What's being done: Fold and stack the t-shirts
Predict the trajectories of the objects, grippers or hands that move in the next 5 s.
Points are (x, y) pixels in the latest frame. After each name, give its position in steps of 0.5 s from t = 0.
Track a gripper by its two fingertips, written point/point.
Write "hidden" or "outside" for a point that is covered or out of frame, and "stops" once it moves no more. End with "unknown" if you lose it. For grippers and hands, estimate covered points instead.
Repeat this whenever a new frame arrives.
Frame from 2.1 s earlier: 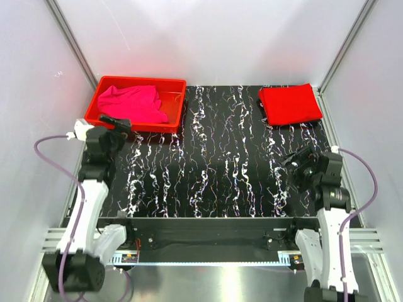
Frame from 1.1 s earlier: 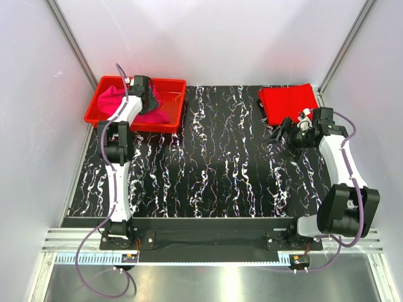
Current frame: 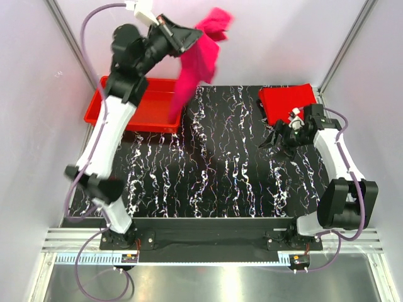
pink t-shirt: (198, 58) (186, 158) (183, 186) (183, 186) (183, 186) (200, 184) (200, 189) (200, 189) (200, 189) (201, 189) (203, 185)
robot's left gripper: (196, 29)/(196, 29) (144, 123)/(157, 115) (159, 170)/(171, 167) (177, 196)/(192, 199) (187, 200)/(190, 200) (176, 169)/(176, 169) (151, 151)/(168, 152) (166, 192)/(185, 196) (178, 202)/(193, 206) (183, 201)/(183, 201) (165, 165)/(165, 165)
robot's right gripper: (259, 148)/(271, 157) (242, 151)/(256, 158) (221, 162)/(234, 164) (225, 160)/(239, 161) (237, 166)/(237, 166) (272, 172)/(273, 173) (255, 170)/(267, 174) (244, 165)/(256, 168) (246, 166)/(256, 168) (256, 168)/(257, 168) (275, 169)/(275, 170)

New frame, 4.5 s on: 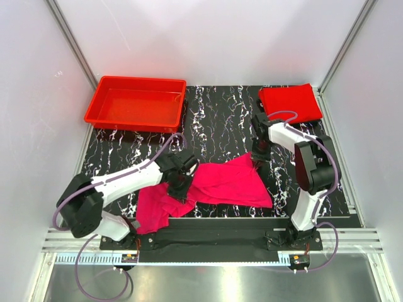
pink t-shirt: (201, 189) (203, 186) (203, 168) (203, 161) (203, 161) (203, 161) (199, 161) stops
robot's left gripper: (184, 202)/(184, 202) (166, 168)/(166, 168) (153, 107)/(153, 107) (134, 126)/(156, 124) (137, 195)/(155, 187) (151, 189)/(166, 180) (140, 188)/(155, 176) (162, 164)/(179, 162) (176, 166)/(191, 165) stops
robot's right gripper: (255, 167)/(255, 168) (274, 170)/(274, 170) (283, 137)/(283, 137) (277, 141)/(286, 145) (267, 166)/(272, 168) (250, 173)/(255, 175) (217, 157)/(223, 157) (244, 157)/(256, 160) (250, 171)/(262, 176) (246, 169)/(247, 170) (234, 122)/(240, 130)

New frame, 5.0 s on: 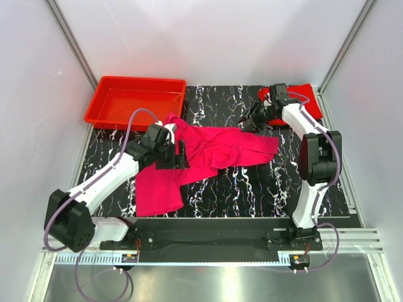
pink t-shirt: (197, 159) (197, 159) (197, 159) (197, 159) (198, 159) (201, 158) (203, 157) (205, 154) (207, 152) stops
robot's left gripper: (174, 167)/(189, 167) (171, 173)/(186, 172) (170, 174)/(185, 173) (170, 174)/(185, 173) (161, 179)/(177, 176) (141, 202)/(156, 191) (144, 203)/(149, 198) (162, 183)/(165, 181) (160, 156)/(174, 151) (146, 180)/(154, 177) (143, 173)/(151, 171)
robot's right gripper: (236, 124)/(242, 131) (244, 148)/(247, 150) (242, 149)/(245, 151) (239, 146)/(242, 148) (241, 149)/(241, 149) (275, 143)/(275, 143) (286, 138)/(286, 138) (287, 135)/(287, 135) (289, 141)/(289, 141) (285, 138)/(285, 138) (285, 137)/(285, 137)

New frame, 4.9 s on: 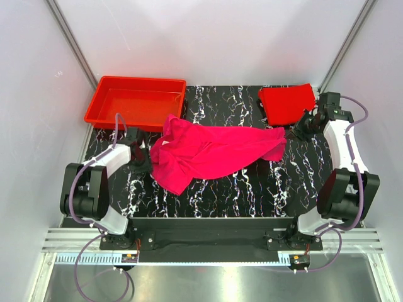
pink t-shirt: (209, 150) (209, 150) (209, 150) (209, 151) (209, 143) (209, 136) (209, 131) (210, 128) (203, 110) (185, 155) (195, 182)
robot's left gripper: (143, 175)/(151, 173) (145, 169)/(153, 167) (145, 170)/(153, 168) (149, 168)/(149, 168) (138, 143)/(138, 143) (119, 92)/(119, 92) (69, 40)/(69, 40) (80, 41)/(80, 41) (36, 38)/(36, 38) outside (90, 75)/(90, 75)
robot's right gripper: (285, 137)/(285, 137) (285, 137)/(285, 137) (285, 137)/(285, 137) (284, 137)/(284, 137) (281, 135)/(281, 135) (299, 88)/(299, 88) (326, 64)/(326, 64) (352, 63)/(352, 63) (359, 76)/(359, 76) (382, 114)/(382, 114) (322, 129)/(322, 129)

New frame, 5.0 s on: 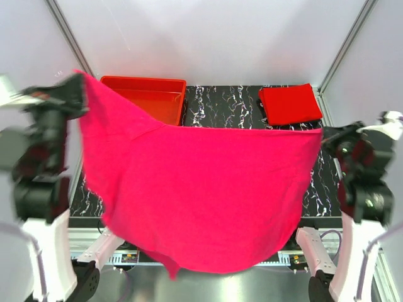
pink t-shirt: (195, 182) (208, 180) (214, 177) (214, 179) (213, 188) (213, 192) stops
robot's left gripper: (80, 72)/(80, 72) (144, 104)/(144, 104) (151, 99)/(151, 99) (151, 111)/(151, 111) (145, 135)/(145, 135) (144, 157)/(144, 157) (142, 167)/(142, 167) (144, 180)/(144, 180) (134, 175)/(146, 165) (145, 148)/(157, 143) (144, 147)/(154, 144)
robot's right gripper: (325, 126)/(325, 126) (301, 130)/(301, 130) (297, 117)/(297, 117) (294, 129)/(294, 129) (300, 146)/(300, 146) (298, 167)/(298, 167) (296, 172)/(296, 172) (295, 177)/(296, 177) (294, 161)/(304, 169) (297, 143)/(307, 152) (294, 147)/(302, 154)

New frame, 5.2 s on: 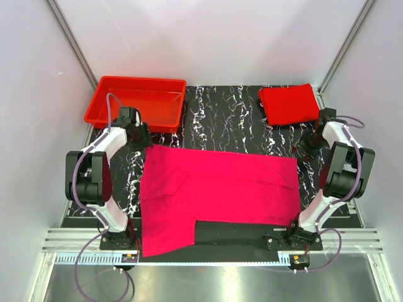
robot's left gripper: (144, 149)/(153, 146) (145, 151)/(151, 149) (146, 151)/(151, 150) (148, 153)/(150, 152) (148, 153)/(149, 153) (142, 155)/(151, 151) (145, 172)/(154, 168) (151, 181)/(158, 177) (153, 183)/(159, 179) (151, 183)/(157, 179) (147, 179)/(153, 175)
robot's right gripper: (292, 154)/(301, 161) (292, 157)/(299, 162) (292, 162)/(298, 166) (294, 161)/(296, 162) (297, 159)/(297, 159) (296, 153)/(306, 159) (224, 156)/(234, 161) (187, 180)/(195, 183) (181, 180)/(189, 183) (173, 177)/(180, 180) (156, 159)/(163, 164)

